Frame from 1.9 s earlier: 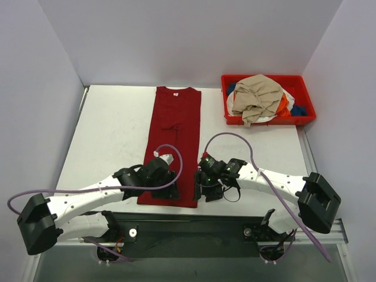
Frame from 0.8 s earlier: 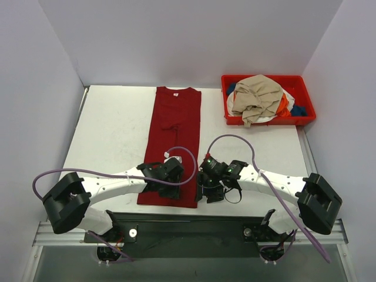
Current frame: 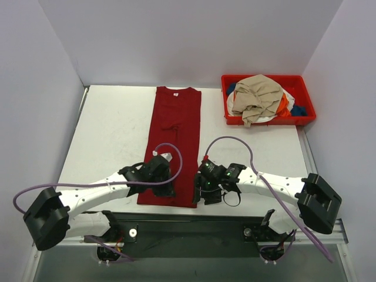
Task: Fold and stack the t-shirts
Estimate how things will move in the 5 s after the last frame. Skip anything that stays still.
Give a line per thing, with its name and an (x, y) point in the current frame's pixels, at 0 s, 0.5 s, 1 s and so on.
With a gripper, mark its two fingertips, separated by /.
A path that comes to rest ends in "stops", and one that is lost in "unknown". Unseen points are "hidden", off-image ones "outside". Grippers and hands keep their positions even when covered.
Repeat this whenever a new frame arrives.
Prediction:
robot's left gripper: (175, 195)/(175, 195) (172, 196)/(172, 196) (172, 196)/(172, 196) (171, 195)/(171, 195) (168, 201)/(168, 201) (161, 197)/(172, 194) (141, 197)/(154, 193) (136, 201)/(149, 198) (138, 205)/(147, 203) (140, 204)/(145, 202) (145, 204)/(145, 204)
robot's right gripper: (193, 202)/(205, 203) (185, 203)/(197, 203) (187, 204)/(194, 204) (191, 203)/(194, 203) (195, 202)/(198, 202) (193, 202)/(202, 202) (185, 206)/(195, 206) (192, 205)/(195, 205) (198, 204)/(200, 204) stops

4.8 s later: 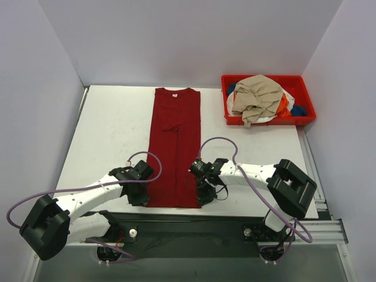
dark red t-shirt: (175, 149) (176, 149) (178, 154) (180, 156) (180, 149) (180, 143) (180, 138) stops
robot's left gripper: (143, 205)/(145, 204) (145, 204)/(145, 204) (149, 208)/(149, 208) (154, 201)/(154, 201) (153, 183)/(153, 183) (155, 161)/(155, 161) (158, 143)/(158, 143) (150, 142)/(161, 137) (146, 166)/(157, 162) (146, 175)/(156, 170) (148, 177)/(157, 172)
robot's right gripper: (199, 204)/(202, 204) (201, 203)/(203, 203) (204, 208)/(206, 208) (209, 210)/(211, 210) (208, 185)/(210, 185) (202, 160)/(204, 160) (202, 139)/(204, 139) (202, 139)/(214, 138) (207, 154)/(219, 155) (203, 170)/(212, 170) (206, 174)/(213, 174)

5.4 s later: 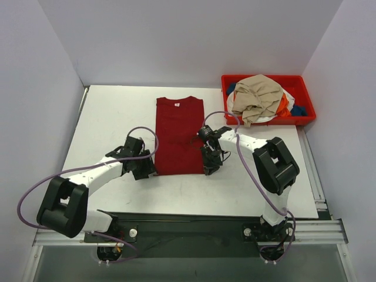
dark red t-shirt: (180, 137) (180, 137) (181, 137) (182, 142) (184, 154) (185, 162) (189, 159) (190, 157) (190, 156) (190, 153) (190, 153)
robot's left gripper: (149, 177)/(157, 173) (157, 175)/(157, 175) (155, 174)/(155, 174) (153, 176)/(153, 176) (148, 186)/(148, 186) (152, 179)/(152, 179) (161, 161)/(161, 161) (159, 154)/(159, 154) (159, 147)/(159, 147) (152, 143)/(162, 136) (155, 161)/(165, 155)
robot's right gripper: (206, 174)/(209, 173) (207, 174)/(209, 173) (209, 173)/(211, 173) (210, 175)/(212, 175) (215, 185)/(217, 185) (219, 179)/(221, 179) (221, 152)/(223, 152) (214, 138)/(216, 138) (212, 133)/(214, 133) (207, 126)/(219, 126) (205, 144)/(217, 145)

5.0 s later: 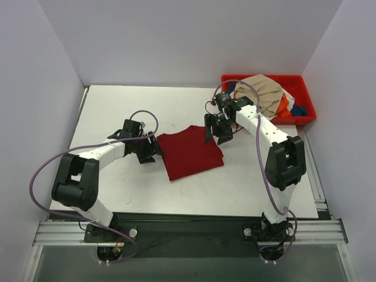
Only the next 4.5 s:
dark red t-shirt: (190, 153) (190, 153) (190, 153) (176, 146) (145, 137) (115, 130) (100, 130) stops
robot's left gripper: (155, 160)/(165, 154) (161, 164)/(171, 158) (167, 161)/(170, 159) (159, 152)/(159, 152) (123, 140)/(123, 140) (92, 127)/(92, 127) (70, 124)/(83, 121) (103, 120)/(118, 119) (145, 141)/(165, 142) (145, 148)/(165, 148)
robot's right gripper: (206, 143)/(218, 144) (204, 157)/(215, 157) (203, 156)/(214, 157) (203, 154)/(214, 155) (206, 153)/(217, 154) (207, 154)/(219, 155) (208, 153)/(220, 154) (212, 154)/(225, 155) (227, 161)/(239, 162) (233, 162)/(246, 164)

